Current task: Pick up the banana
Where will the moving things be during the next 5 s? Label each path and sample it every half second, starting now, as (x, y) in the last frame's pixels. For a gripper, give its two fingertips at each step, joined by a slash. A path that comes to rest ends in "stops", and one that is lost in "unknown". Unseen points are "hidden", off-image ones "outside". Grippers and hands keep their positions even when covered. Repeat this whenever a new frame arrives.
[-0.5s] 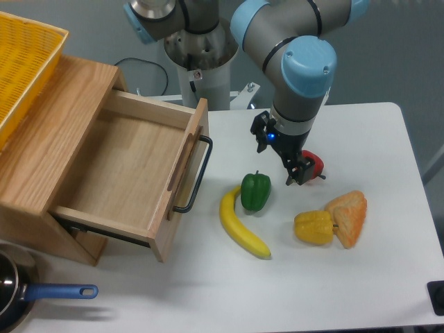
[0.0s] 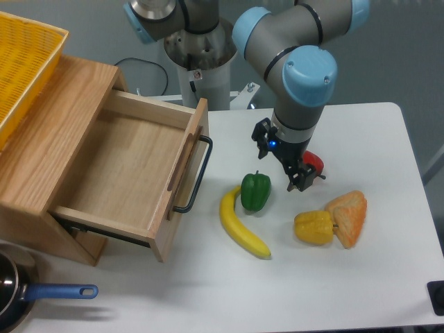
wooden drawer with black handle: (132, 171) (132, 171) (132, 171) (132, 171) (132, 171) (132, 171) (132, 171) (131, 171) (123, 169) (118, 168) (118, 168)
gripper: (291, 188)/(263, 158) (286, 193)/(256, 167) (283, 208)/(247, 190) (277, 206)/(239, 198) (265, 220)/(227, 217) (265, 225)/(227, 224) (269, 228)/(233, 229) (263, 231)/(227, 231) (259, 231)/(223, 231) (256, 234)/(221, 234) (263, 239)/(234, 237)

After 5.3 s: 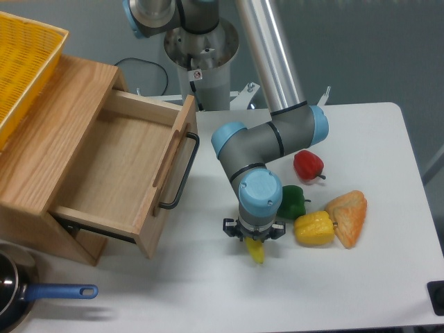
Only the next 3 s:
yellow banana: (253, 225) (259, 222) (261, 220) (262, 214) (272, 207) (282, 198) (273, 201)
green bell pepper: (289, 202) (298, 216) (313, 228) stops
yellow bell pepper: (314, 228) (323, 241) (336, 265) stops
gripper: (263, 238)/(241, 237) (262, 239)/(243, 237) (261, 238)/(246, 237) (259, 230)/(246, 228) (266, 227)/(253, 224) (274, 219)/(261, 213) (257, 219)/(246, 210)

